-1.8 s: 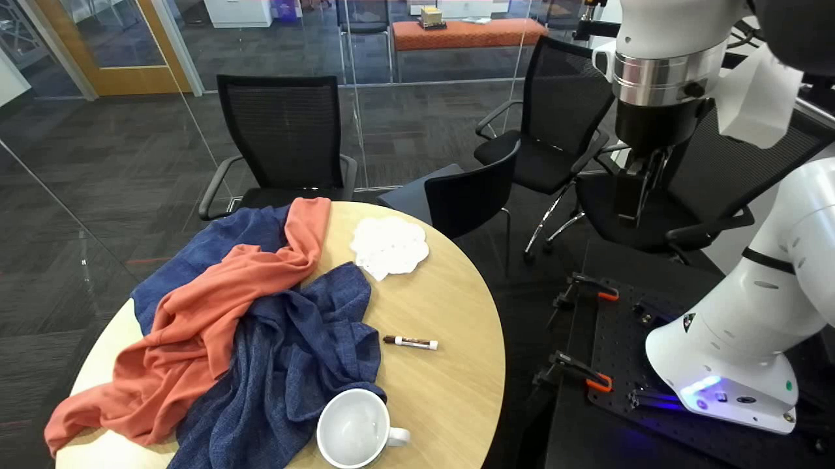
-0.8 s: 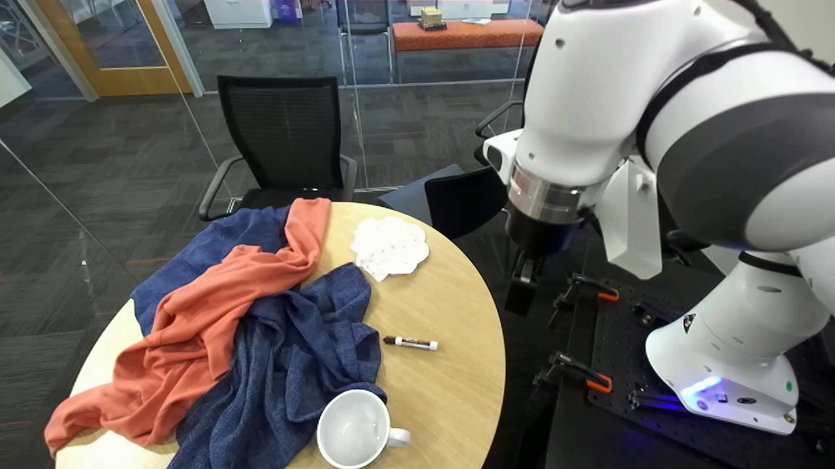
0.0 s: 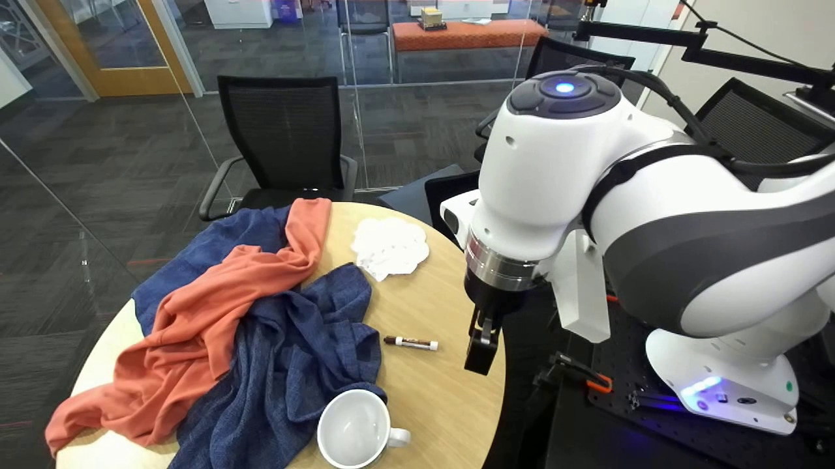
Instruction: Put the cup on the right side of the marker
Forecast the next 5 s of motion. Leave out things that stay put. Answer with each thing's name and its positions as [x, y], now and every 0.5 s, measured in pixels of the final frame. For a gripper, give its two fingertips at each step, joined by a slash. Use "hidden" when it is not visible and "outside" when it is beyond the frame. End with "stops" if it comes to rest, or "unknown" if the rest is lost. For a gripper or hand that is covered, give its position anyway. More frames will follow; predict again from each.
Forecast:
gripper: [481, 307]/[471, 361] [452, 309]/[441, 364] [421, 316]/[401, 370] [402, 338]/[380, 389] [400, 356]/[378, 405] [397, 365]/[374, 412] [394, 373]/[370, 420] [386, 378]/[361, 423] [387, 371]/[360, 413] [389, 382]/[356, 423] [392, 390]/[355, 427]

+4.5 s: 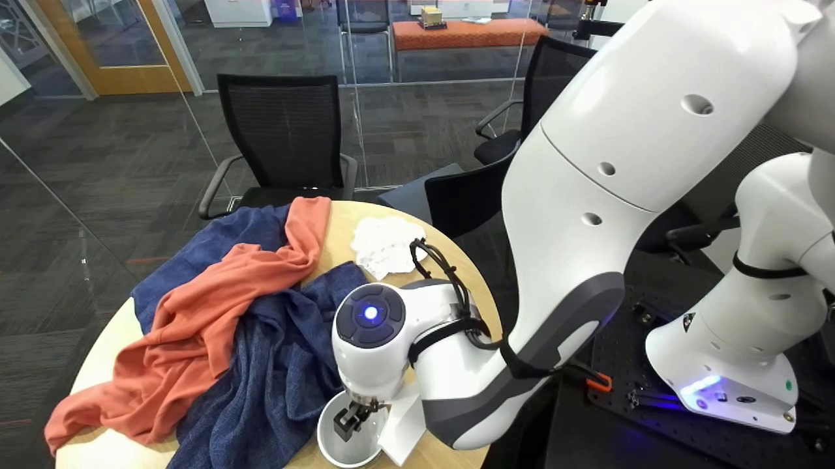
white mug with green pattern: [356, 427] [356, 427] [356, 427] [356, 429] [354, 438] [348, 436] [330, 406] [324, 374] [332, 354] [340, 335] [352, 299]
gripper: [389, 383]/[356, 424] [392, 390]/[355, 427] [397, 394]/[358, 427] [396, 408]/[369, 431] [384, 422]/[379, 427] [379, 418]/[375, 421] [361, 394]/[357, 397] [359, 337]/[354, 340] [364, 325]/[359, 327] [370, 325]/[366, 327] [380, 288]/[376, 290]

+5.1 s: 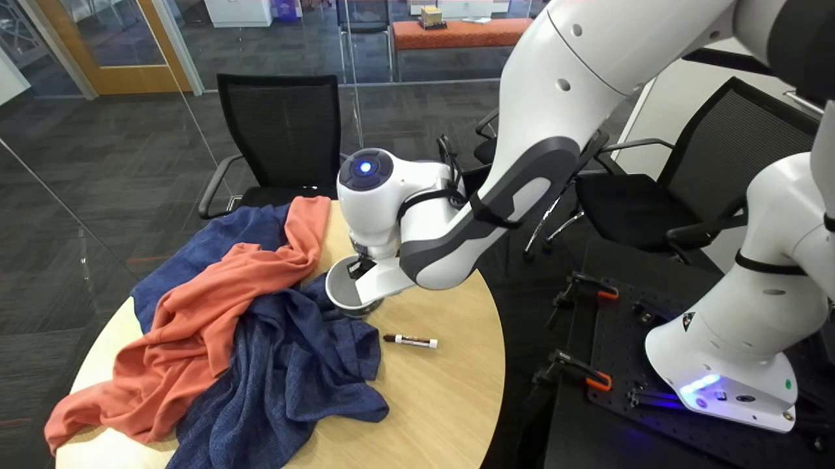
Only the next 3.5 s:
white mug with green pattern: [356, 287] [378, 271] [395, 271] [405, 272] [412, 274] stops
gripper: [385, 279]/[381, 280] [404, 265]/[400, 266] [419, 265]/[416, 266] [432, 268]/[429, 269] [438, 269]/[432, 270] [451, 262]/[423, 267] [454, 241]/[416, 248] [457, 234]/[417, 241]

